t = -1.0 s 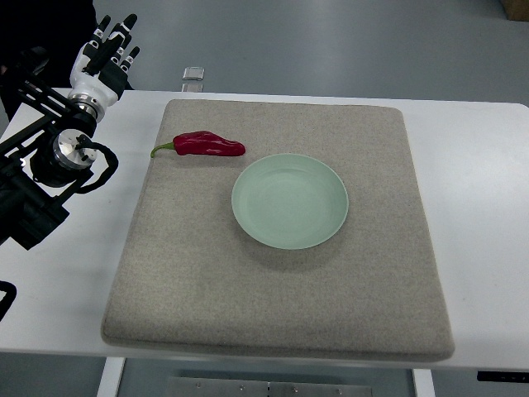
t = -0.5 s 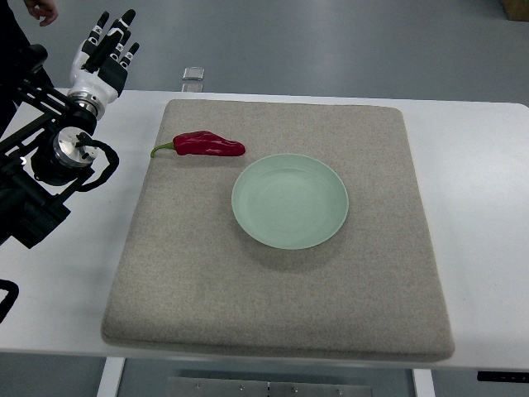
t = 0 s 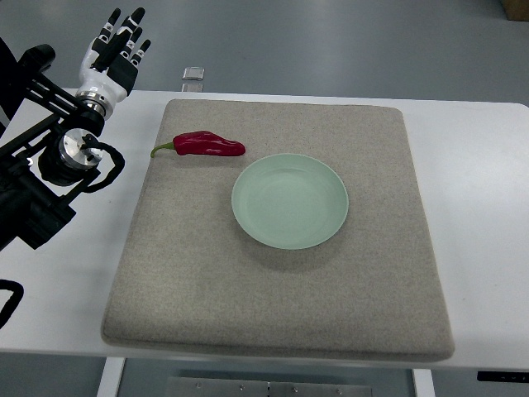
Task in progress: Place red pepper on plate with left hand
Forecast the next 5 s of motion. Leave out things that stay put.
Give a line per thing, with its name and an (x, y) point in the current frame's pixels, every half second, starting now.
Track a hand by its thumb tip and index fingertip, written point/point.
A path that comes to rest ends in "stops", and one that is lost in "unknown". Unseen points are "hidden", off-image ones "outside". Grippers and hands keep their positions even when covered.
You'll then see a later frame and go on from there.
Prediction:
black and white robot hand: (141, 10)/(117, 11) (168, 35)/(146, 12) (195, 61)/(174, 14) (219, 92)/(206, 25) (215, 134)/(228, 69) (197, 147)/(218, 96) (197, 150)/(218, 113) (199, 153)/(219, 126) (201, 157)/(218, 131) (202, 157)/(217, 134) (207, 149)/(221, 128)

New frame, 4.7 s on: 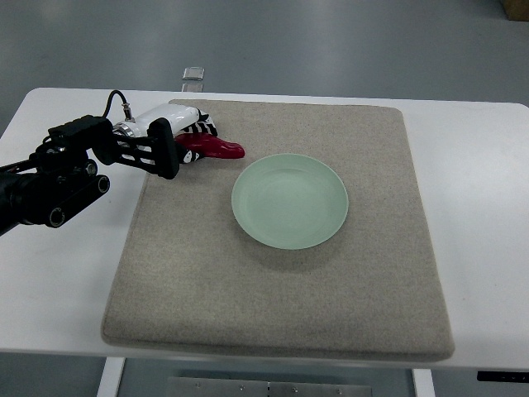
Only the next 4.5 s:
red pepper: (205, 146) (213, 133) (244, 149) (281, 171) (302, 185) (299, 185) (304, 185) stops
black and white robot hand: (202, 156)/(217, 136) (211, 143)/(223, 122) (242, 158)/(257, 138) (277, 180)/(296, 160) (297, 194)/(318, 176) (294, 194)/(316, 176) (291, 189)/(323, 142) (264, 130)/(267, 59) (204, 64)/(171, 17) (167, 48)/(128, 25)

